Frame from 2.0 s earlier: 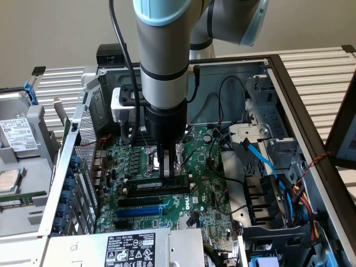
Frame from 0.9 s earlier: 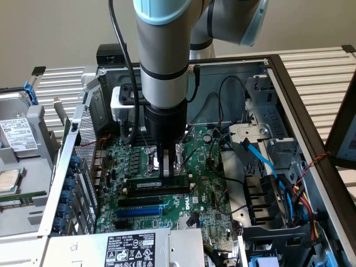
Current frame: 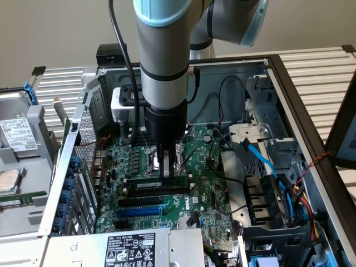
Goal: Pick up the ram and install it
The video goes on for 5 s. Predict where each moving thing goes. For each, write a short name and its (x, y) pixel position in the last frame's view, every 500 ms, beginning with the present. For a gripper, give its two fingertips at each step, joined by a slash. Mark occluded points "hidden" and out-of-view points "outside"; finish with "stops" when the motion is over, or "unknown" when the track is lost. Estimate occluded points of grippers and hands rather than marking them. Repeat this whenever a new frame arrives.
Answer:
black robot gripper: (167, 183)/(167, 180) (167, 183)/(167, 180) (167, 183)/(167, 180) (167, 184)/(167, 179) (167, 186)/(167, 177) (167, 184)/(167, 175) (167, 181)/(166, 172) (166, 178)/(166, 169) stops

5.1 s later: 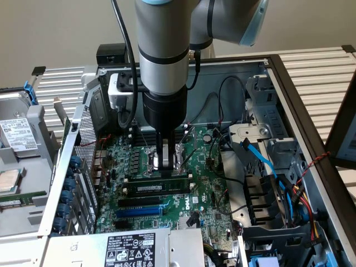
black robot gripper: (166, 177)/(166, 169) (166, 177)/(166, 172) (167, 177)/(167, 174) (168, 176)/(168, 174) (174, 177)/(174, 175) (176, 178)/(176, 175) (176, 179)/(176, 177) (176, 180)/(176, 178) (176, 181)/(176, 179) (176, 181)/(176, 179) (167, 178)/(167, 176)

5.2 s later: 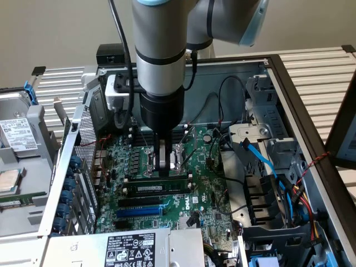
black robot gripper: (164, 176)/(164, 174) (154, 178)/(154, 175) (147, 179)/(147, 177) (146, 180)/(146, 177) (146, 182)/(146, 179) (146, 182)/(146, 180) (146, 183)/(146, 181) (146, 184)/(146, 182) (146, 183)/(146, 181) (146, 176)/(146, 173) (148, 169)/(148, 167)

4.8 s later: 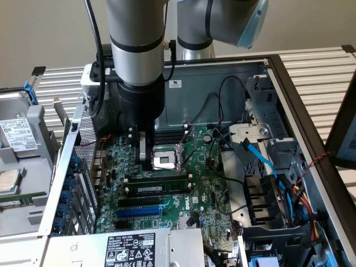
black robot gripper: (147, 170)/(147, 168) (150, 168)/(150, 166) (152, 167)/(152, 165) (152, 167)/(152, 165) (152, 167)/(152, 165) (152, 167)/(152, 165) (152, 167)/(153, 165) (153, 167)/(154, 165) stops

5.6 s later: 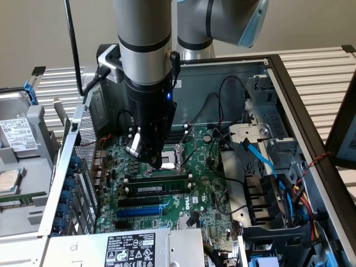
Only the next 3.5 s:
black robot gripper: (156, 168)/(157, 166) (156, 169)/(158, 167) (157, 169)/(159, 168) (158, 170)/(160, 168) (159, 171)/(161, 169) (159, 172)/(161, 170) stops

